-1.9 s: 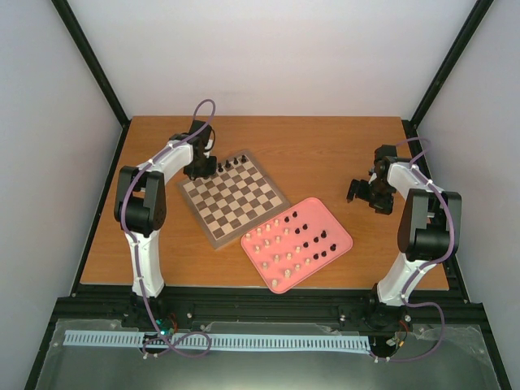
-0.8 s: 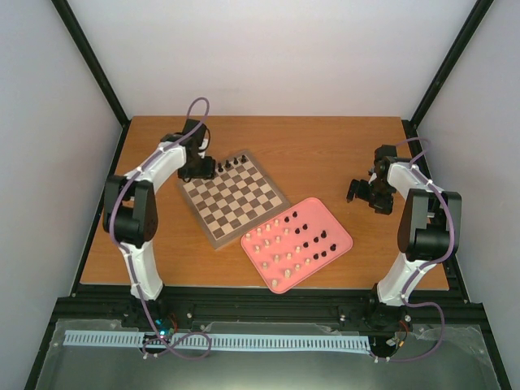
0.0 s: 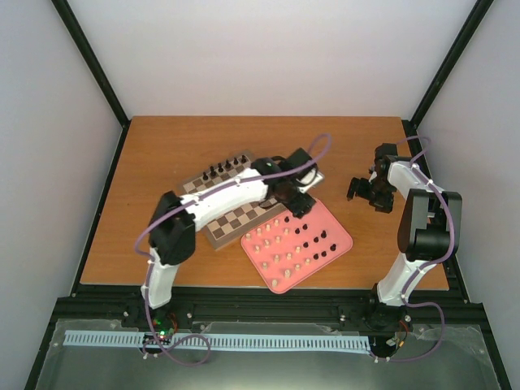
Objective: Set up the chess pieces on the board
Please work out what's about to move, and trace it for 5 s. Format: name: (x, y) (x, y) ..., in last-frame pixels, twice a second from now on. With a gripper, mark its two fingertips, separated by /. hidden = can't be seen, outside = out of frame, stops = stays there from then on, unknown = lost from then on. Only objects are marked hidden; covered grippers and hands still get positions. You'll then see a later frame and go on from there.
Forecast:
robot's left gripper: (295, 198)/(310, 212) (320, 223)/(332, 239) (322, 229)/(330, 239) (321, 231)/(328, 239) (322, 232)/(326, 238) (323, 232)/(326, 235) (308, 198)/(312, 202) (218, 169)/(224, 172) (187, 175)/(192, 176) (194, 178)/(199, 178) (196, 177)/(201, 178)

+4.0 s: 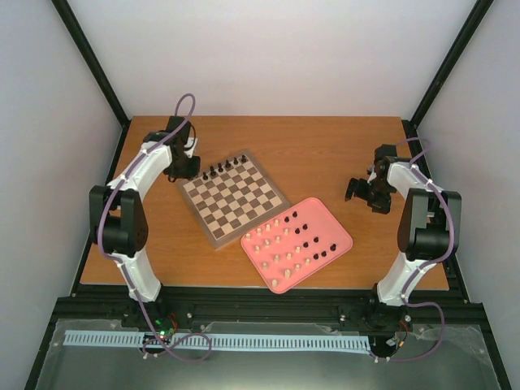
robot's left gripper: (188, 175)/(193, 176) (195, 176)/(199, 177) (196, 177)/(201, 178) (195, 177)/(200, 178) (195, 180)/(199, 180) (195, 181)/(201, 182) (193, 182)/(203, 183) (180, 163)/(204, 165) (285, 188)/(303, 205) (325, 235)/(335, 254) (330, 239)/(337, 252)

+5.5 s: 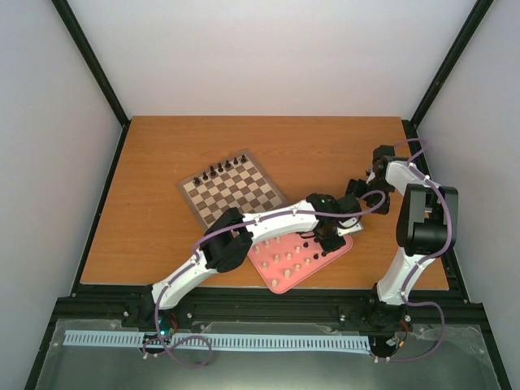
robot's left gripper: (330, 243)/(334, 250) (333, 245)/(334, 247) (326, 223)/(327, 224) (222, 156)/(224, 156) (180, 182)/(182, 182) (186, 188)/(188, 188) (187, 185)/(189, 185) (188, 186)/(190, 186) (187, 186)/(191, 185) (175, 179)/(195, 178) (235, 163)/(258, 171)
robot's right gripper: (345, 201)/(371, 212) (345, 201)/(371, 212) (345, 202)/(371, 212) (345, 202)/(371, 213) (344, 202)/(370, 213) (345, 202)/(370, 213) (347, 192)/(373, 203) (348, 181)/(374, 191) stops

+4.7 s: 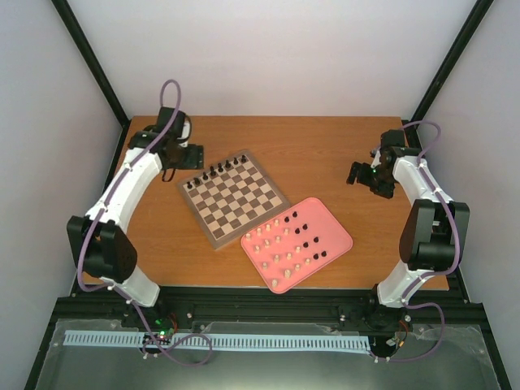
robot's left gripper: (177, 162)/(203, 162) (269, 188)/(286, 198) (298, 208)/(307, 216) (297, 209)/(305, 217) (293, 208)/(301, 214) (294, 209)/(299, 214) (292, 213)/(297, 217) (294, 214)/(296, 216) (298, 208)/(299, 209) (262, 168)/(263, 169) (252, 166)/(253, 166)

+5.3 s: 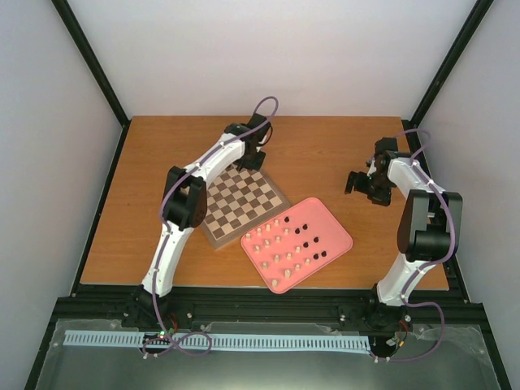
robot's left gripper: (247, 165)/(248, 165) (246, 163)/(247, 163) (246, 163)/(247, 163) (245, 163)/(248, 164) (243, 165)/(250, 167) (241, 159)/(251, 162) (274, 204)/(283, 211) (280, 218)/(288, 225) (286, 218)/(293, 223) (287, 219)/(292, 224) (289, 218)/(290, 219)

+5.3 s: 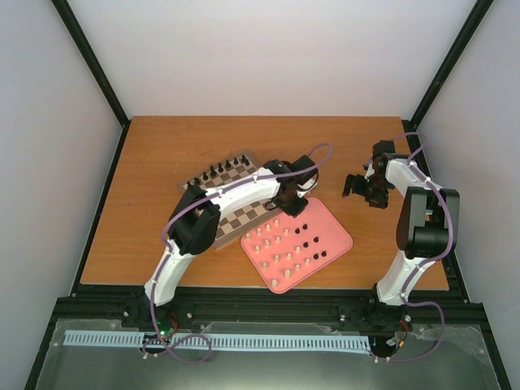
robot's left gripper: (292, 209)/(293, 210) (245, 165)/(246, 166) (239, 171)/(240, 171) (241, 164)/(242, 164) (240, 165)/(242, 166) (238, 165)/(243, 167) (234, 168)/(251, 174) (280, 208)/(293, 220) (300, 213)/(311, 225) (302, 223)/(309, 230) (303, 224)/(309, 231)

